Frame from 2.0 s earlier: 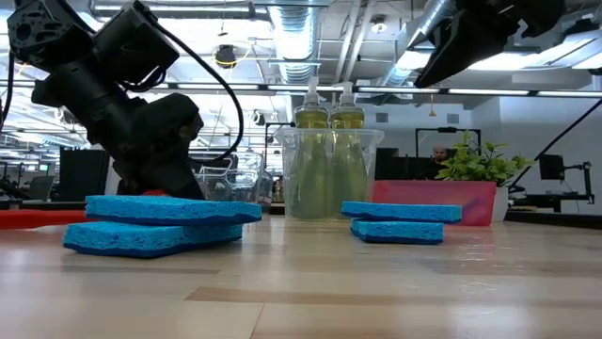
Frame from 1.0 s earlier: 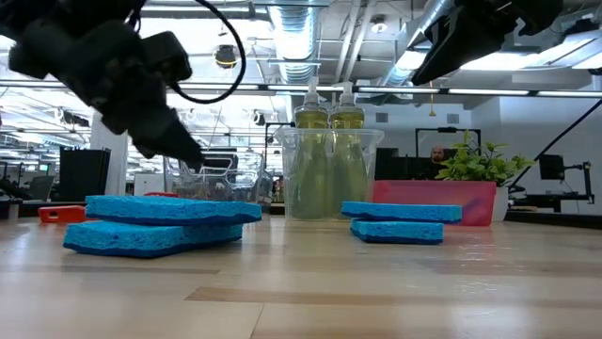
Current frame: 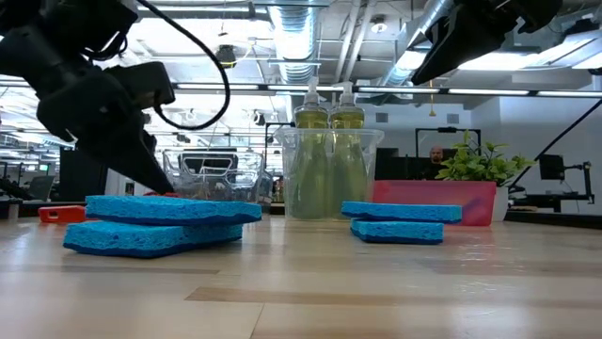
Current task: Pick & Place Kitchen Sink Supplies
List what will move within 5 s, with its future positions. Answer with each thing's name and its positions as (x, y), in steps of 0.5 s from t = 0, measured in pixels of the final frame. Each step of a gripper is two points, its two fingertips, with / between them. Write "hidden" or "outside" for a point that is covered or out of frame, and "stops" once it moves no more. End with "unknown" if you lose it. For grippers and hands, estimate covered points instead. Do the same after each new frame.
red dish brush: (110, 208) (95, 208) (108, 192) (169, 102) (215, 26) (240, 21) (268, 36) (286, 44) (286, 46) (287, 48) (288, 51)
left gripper: (165, 196)/(175, 191) (105, 215)/(141, 209) (151, 192)/(164, 187) (205, 73)/(212, 68) (231, 2)/(234, 0) (253, 0)/(255, 0) (284, 2)/(285, 0) (304, 6)/(305, 0) (306, 8)/(306, 1) (307, 10)/(307, 2) (310, 16)/(308, 2)
right gripper: (417, 86)/(413, 81) (412, 83)/(408, 78) (410, 79)/(406, 75) (377, 87)/(373, 82) (314, 79)/(311, 74) (279, 60)/(276, 54) (269, 45)/(267, 39) (266, 38)/(264, 32) (267, 40)/(266, 35) (268, 42)/(267, 38) (271, 44)/(270, 40)

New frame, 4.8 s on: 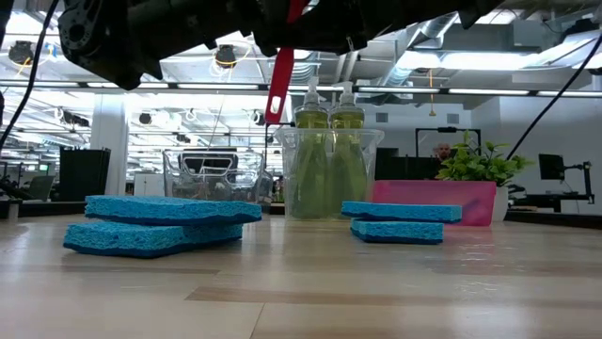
red dish brush: (287, 50) (289, 53) (293, 58) (304, 69) (312, 75) (314, 75) (317, 75) (322, 72) (332, 64) (368, 40) (382, 38)
left gripper: (309, 13)/(308, 2) (311, 21)/(309, 2) (287, 3)/(284, 0) (266, 16)/(262, 2) (254, 24)/(248, 4) (254, 24)/(248, 4) (254, 24)/(248, 4) (254, 24)/(248, 4) (254, 24)/(248, 4) (254, 31)/(249, 8) (254, 31)/(249, 8)
right gripper: (270, 43)/(269, 39) (273, 46)/(272, 41) (276, 48)/(274, 42) (276, 48)/(274, 43) (276, 49)/(274, 44) (276, 50)/(275, 45) (277, 51)/(275, 46) (281, 49)/(279, 44) (291, 42)/(289, 37) (325, 19)/(323, 14) (340, 22)/(337, 17)

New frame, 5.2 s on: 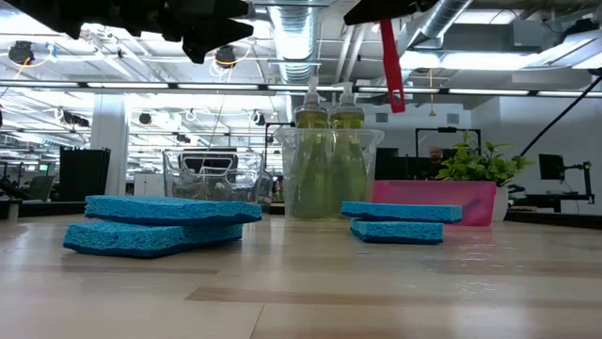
red dish brush: (388, 38) (388, 38) (388, 38) (392, 40) (413, 47) (438, 53) (437, 84) (434, 108) (430, 111) (428, 113) (428, 117)
left gripper: (254, 31)/(249, 8) (254, 31)/(249, 8) (254, 31)/(249, 8) (254, 31)/(249, 8) (254, 31)/(249, 8) (253, 41)/(251, 20) (251, 53)/(252, 34) stops
right gripper: (346, 23)/(343, 18) (346, 23)/(343, 18) (345, 23)/(342, 18) (350, 29)/(347, 24) (375, 45)/(371, 41) (404, 56)/(400, 52) (409, 89)/(394, 72) (410, 114)/(384, 90) (406, 117)/(379, 91) stops

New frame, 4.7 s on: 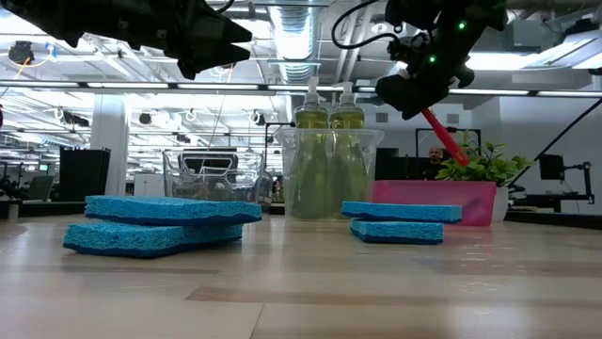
red dish brush: (428, 113) (428, 119) (427, 126) (427, 132) (424, 135) (420, 138) (419, 139) (412, 147) (411, 164) (418, 185) (423, 202)
right gripper: (404, 119)/(377, 90) (402, 122)/(377, 97) (399, 126)/(377, 103) (397, 130)/(376, 109) (398, 131)/(375, 109) (398, 132)/(374, 109) (398, 133)/(374, 109) (396, 135)/(374, 109) stops

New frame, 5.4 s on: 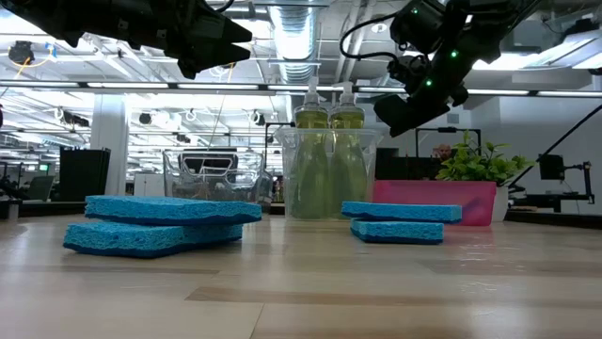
right gripper: (393, 137)/(374, 109) (380, 144)/(377, 109) (397, 163)/(395, 148) (401, 165)/(396, 154) (417, 189)/(408, 179) (438, 220)/(423, 213) (442, 224)/(425, 215) (441, 224)/(424, 216) (440, 223)/(425, 216) (440, 221)/(427, 216) (436, 217)/(425, 215)

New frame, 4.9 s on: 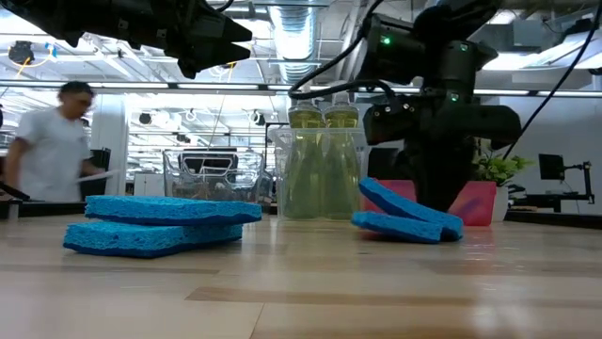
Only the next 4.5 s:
blue sponge: (411, 209) (405, 206) (378, 186) (356, 158) (311, 76) (307, 75) (303, 73) (297, 76) (291, 79) (287, 81)
blue sponge: (397, 227) (392, 231) (372, 228) (362, 228) stops
left gripper: (250, 55)/(252, 37) (250, 55)/(252, 37) (250, 55)/(252, 37) (250, 55)/(252, 37) (252, 49)/(254, 27) (274, 60)/(278, 40) (280, 81)/(288, 63) (281, 77)/(287, 64) (282, 72)/(286, 64) (283, 69)/(286, 65)
right gripper: (438, 218)/(427, 216) (425, 212)/(416, 210) (398, 190)/(392, 188) (375, 159)/(372, 156) (330, 87)/(328, 79) (323, 87)/(321, 79) (321, 84)/(319, 75) (316, 85)/(312, 58) (311, 86)/(305, 40) (308, 88)/(300, 26)

